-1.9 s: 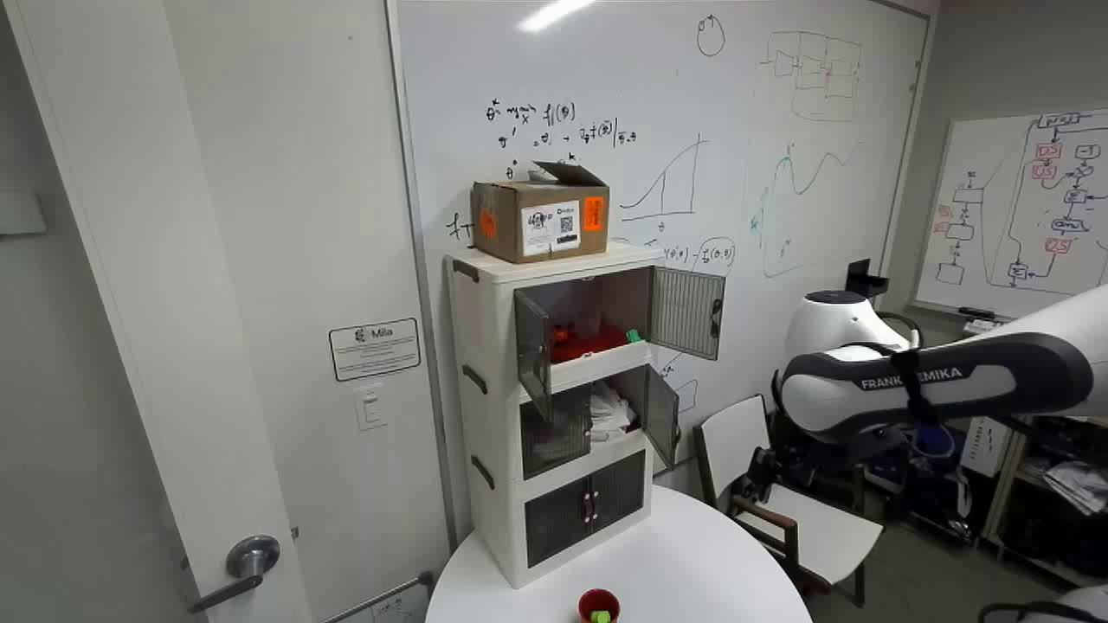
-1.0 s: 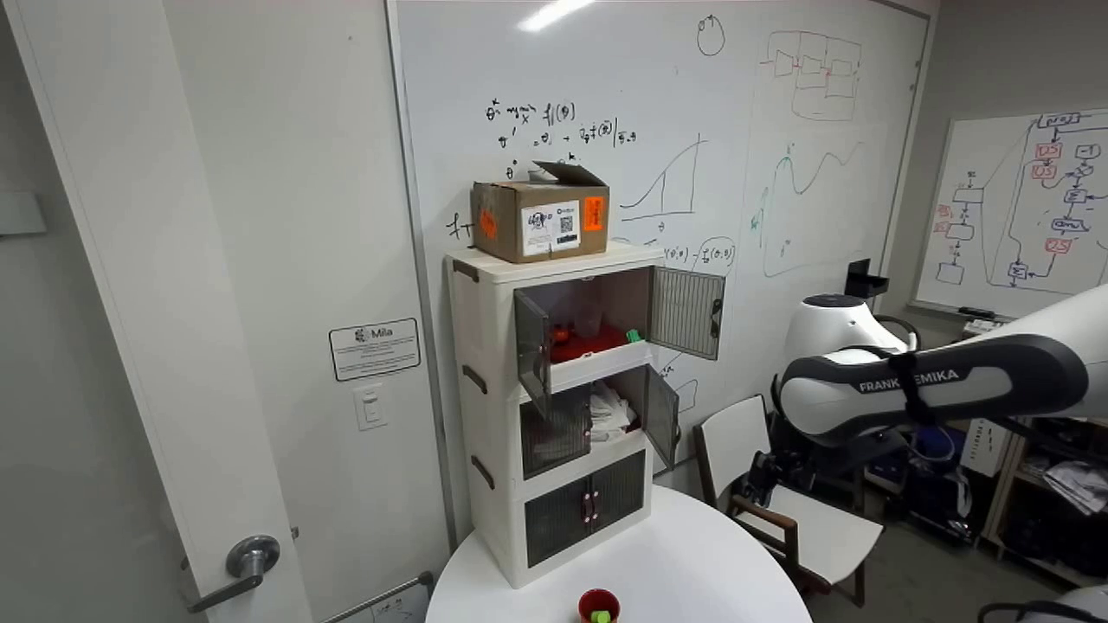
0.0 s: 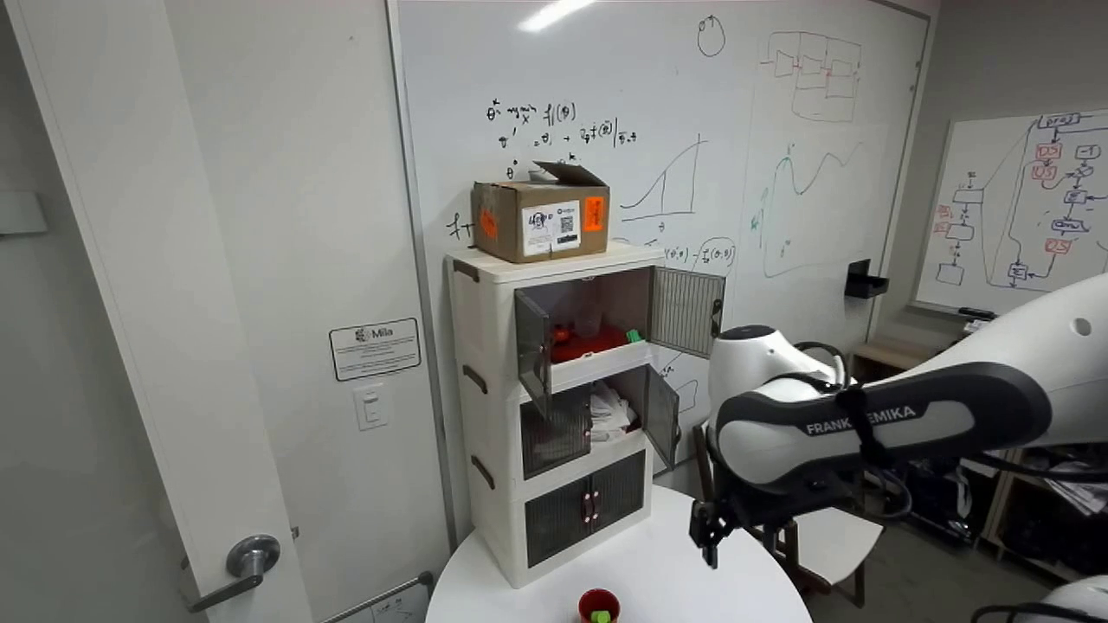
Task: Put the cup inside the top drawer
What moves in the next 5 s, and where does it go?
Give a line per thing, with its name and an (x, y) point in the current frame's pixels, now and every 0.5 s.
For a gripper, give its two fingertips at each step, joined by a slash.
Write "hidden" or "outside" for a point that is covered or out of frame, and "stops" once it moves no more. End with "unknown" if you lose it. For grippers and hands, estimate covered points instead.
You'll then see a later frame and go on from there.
gripper: (766, 546)/(713, 560) outside outside outside outside outside outside outside outside outside outside

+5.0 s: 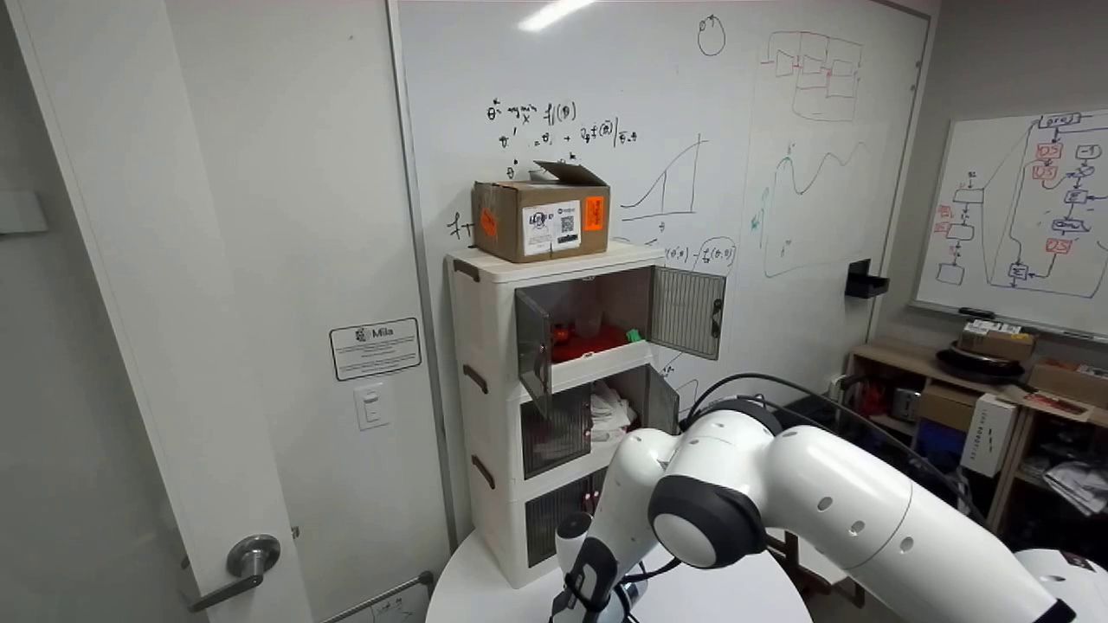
red cup with green item inside: hidden hidden hidden hidden (592, 554) (589, 508) (591, 453) (598, 404) (599, 380) stops
gripper: outside outside outside outside (609, 581)/(602, 581) (606, 520)/(599, 519) (602, 472)/(595, 469) (602, 420)/(596, 416) (604, 393)/(599, 390) stops

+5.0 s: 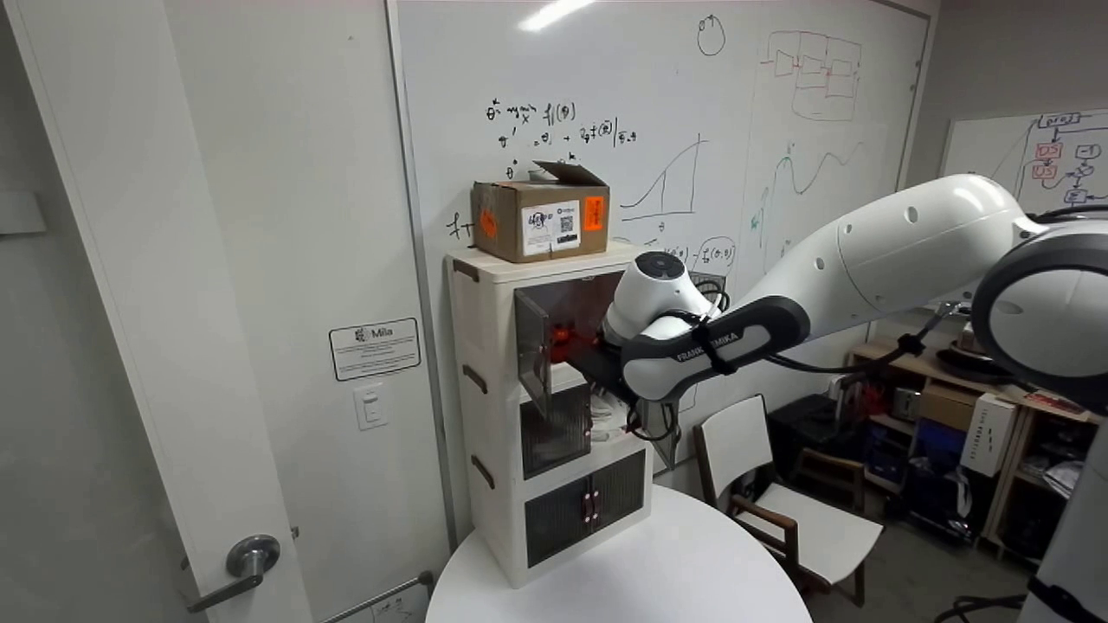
red cup with green item inside: (597, 377) (599, 372) (586, 361) (572, 349) (569, 345) (568, 345) (570, 343) (573, 341) (575, 340) stops
gripper: (600, 390)/(594, 386) (606, 385)/(600, 381) (600, 365)/(595, 362) (588, 350)/(584, 346) (591, 345)/(586, 342) (588, 348)/(584, 344) (584, 349)/(580, 346) (583, 353)/(579, 350) (583, 353)/(575, 348) (583, 352)/(561, 337) (602, 338)/(571, 323)

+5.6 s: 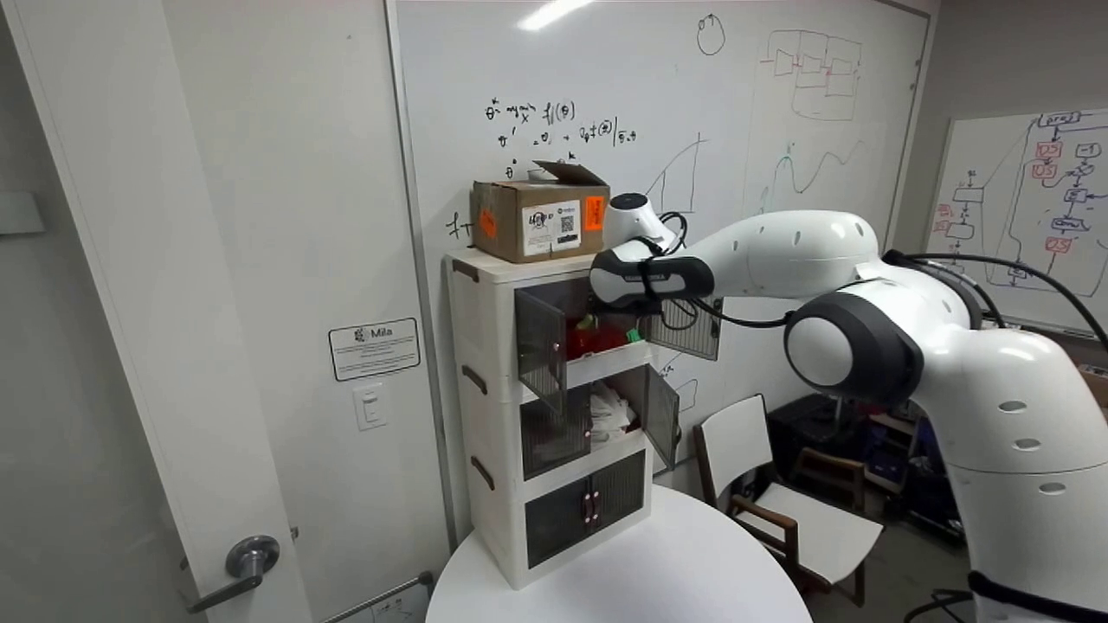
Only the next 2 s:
gripper: (636, 325)/(600, 324) (645, 362)/(609, 366) (665, 362)/(630, 370) (692, 369)/(656, 379) (724, 373)/(686, 383)

